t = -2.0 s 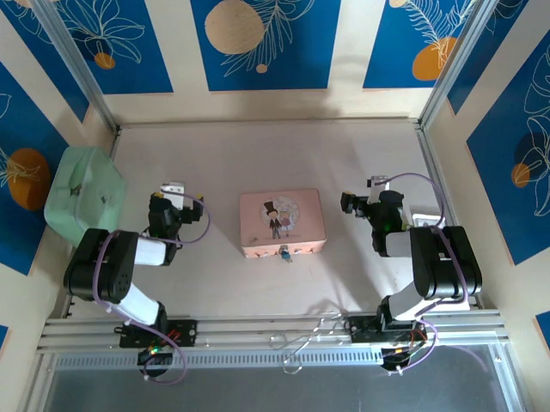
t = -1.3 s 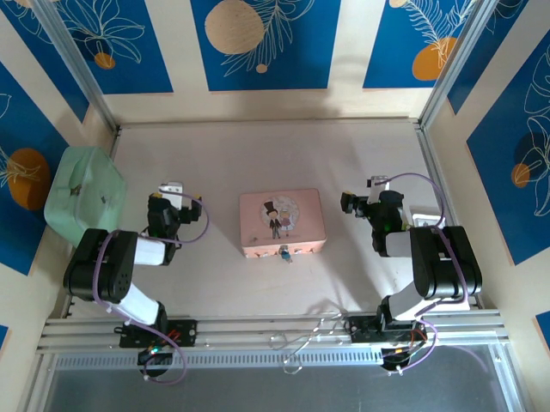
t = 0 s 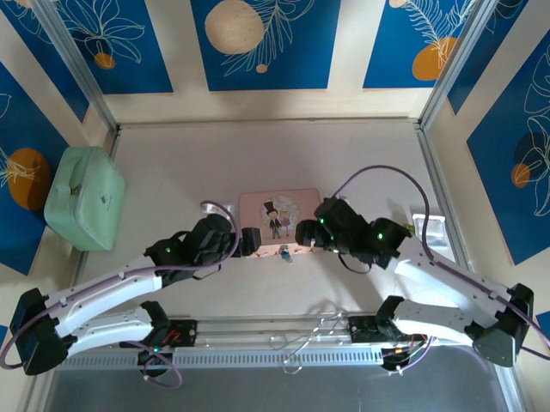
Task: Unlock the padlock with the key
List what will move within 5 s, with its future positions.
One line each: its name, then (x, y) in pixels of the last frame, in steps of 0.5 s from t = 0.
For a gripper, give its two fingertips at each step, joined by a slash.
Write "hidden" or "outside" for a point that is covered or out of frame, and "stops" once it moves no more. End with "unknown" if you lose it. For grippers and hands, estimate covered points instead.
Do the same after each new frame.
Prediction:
pink tin box: (282, 223) (282, 223) (282, 223) (279, 221) (275, 217) (273, 215) (273, 215) (272, 213) stops
robot's left gripper: (230, 233)/(256, 232) (244, 246)/(267, 243) (244, 249)/(268, 245) (240, 247)/(264, 243) (225, 238)/(246, 232) (223, 239)/(240, 232) (236, 251)/(246, 246) (239, 246)/(249, 242) (234, 242)/(244, 238) stops
robot's right gripper: (304, 231)/(334, 234) (302, 249)/(326, 251) (295, 250)/(313, 251) (286, 245)/(304, 244) (274, 240)/(291, 239) (261, 244)/(281, 241) (269, 243)/(290, 240) (268, 246)/(286, 242) (269, 244)/(283, 240) stops

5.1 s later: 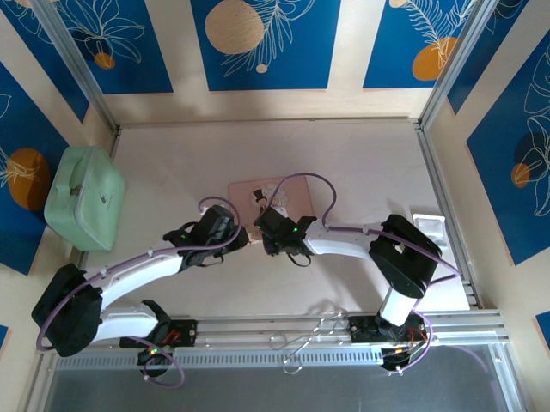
robot's left gripper: (232, 239)/(243, 235) (232, 237)/(243, 233) (233, 250)/(243, 245) (241, 255)/(253, 248) (231, 250)/(243, 244) (230, 253)/(241, 247) (230, 255)/(241, 248) (230, 255)/(241, 249) (230, 256)/(241, 250) (233, 256)/(245, 250) (249, 251)/(258, 247)
robot's right gripper: (272, 242)/(281, 240) (275, 243)/(279, 242) (272, 247)/(273, 246) (272, 249)/(272, 249) (266, 246)/(283, 244) (263, 243)/(279, 241) (266, 238)/(278, 237) (267, 237)/(278, 236) (267, 235)/(276, 235) (267, 235)/(274, 234) (269, 243)/(275, 243)

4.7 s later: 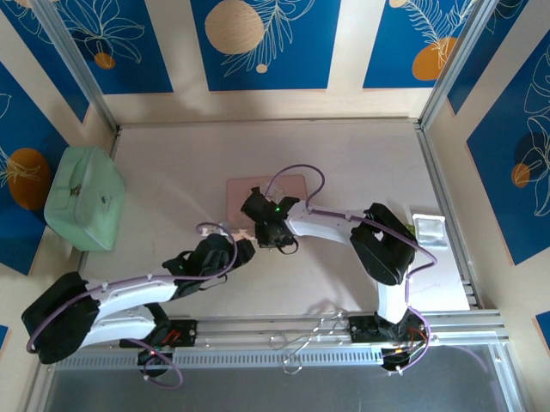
robot's left gripper: (242, 252)/(252, 247) (256, 249)/(264, 246) (255, 258)/(263, 256) (259, 254)/(267, 253) (262, 245)/(268, 244) (267, 242)/(268, 242) stops
robot's right gripper: (269, 240)/(276, 240) (272, 241)/(278, 241) (268, 238)/(274, 239) (266, 237)/(271, 237) (265, 236)/(271, 237) (263, 235)/(270, 236) (266, 238)/(283, 244) (266, 229)/(277, 234) (264, 226)/(272, 230) (262, 224)/(270, 229) (261, 223)/(270, 229)

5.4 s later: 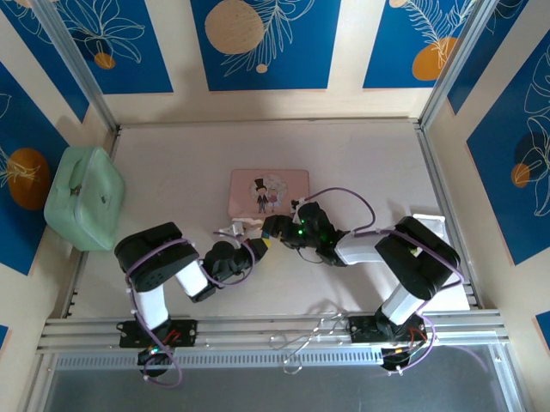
robot's right gripper: (264, 225)/(275, 231) (264, 224)/(273, 230) (262, 224)/(271, 229) (266, 228)/(275, 234) (279, 245)/(287, 250) (275, 240)/(283, 245) (269, 230)/(277, 236) (266, 233)/(275, 239) (265, 221)/(278, 228) (261, 229)/(275, 234) (261, 231)/(270, 234)

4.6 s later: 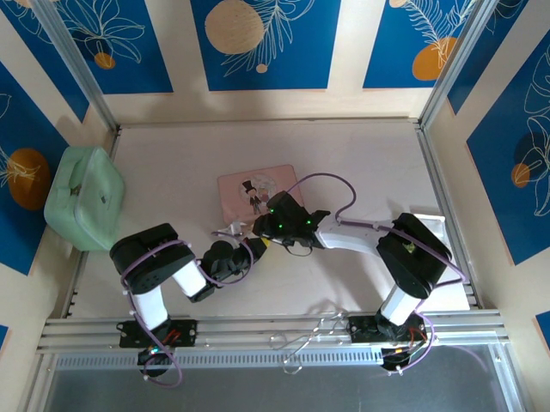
robot's right gripper: (259, 229)/(272, 234) (263, 232)/(269, 234) (263, 232)/(269, 233) (262, 233)/(268, 235) (263, 233)/(268, 235) (267, 232)/(284, 240) (269, 225)/(279, 232) (266, 223)/(274, 229) (270, 228)/(279, 235) (269, 230)/(277, 237) (265, 230)/(272, 236)

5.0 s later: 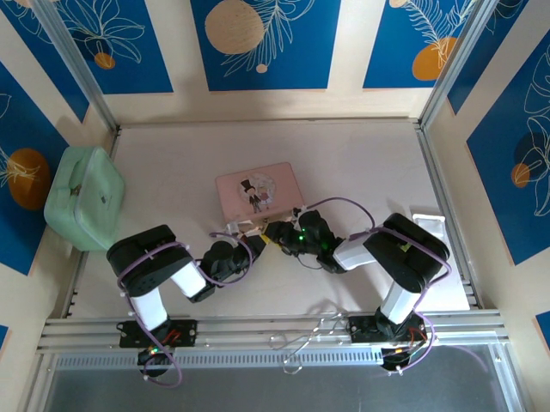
robot's left gripper: (267, 239)/(267, 239) (266, 239)/(267, 239) (264, 239)/(265, 239) (263, 239)/(263, 238) (258, 243)/(262, 236) (260, 238)/(261, 236) (253, 241)/(256, 237) (258, 240)/(260, 236) (259, 238)/(259, 237) (258, 241)/(259, 241) (259, 242)/(259, 242)

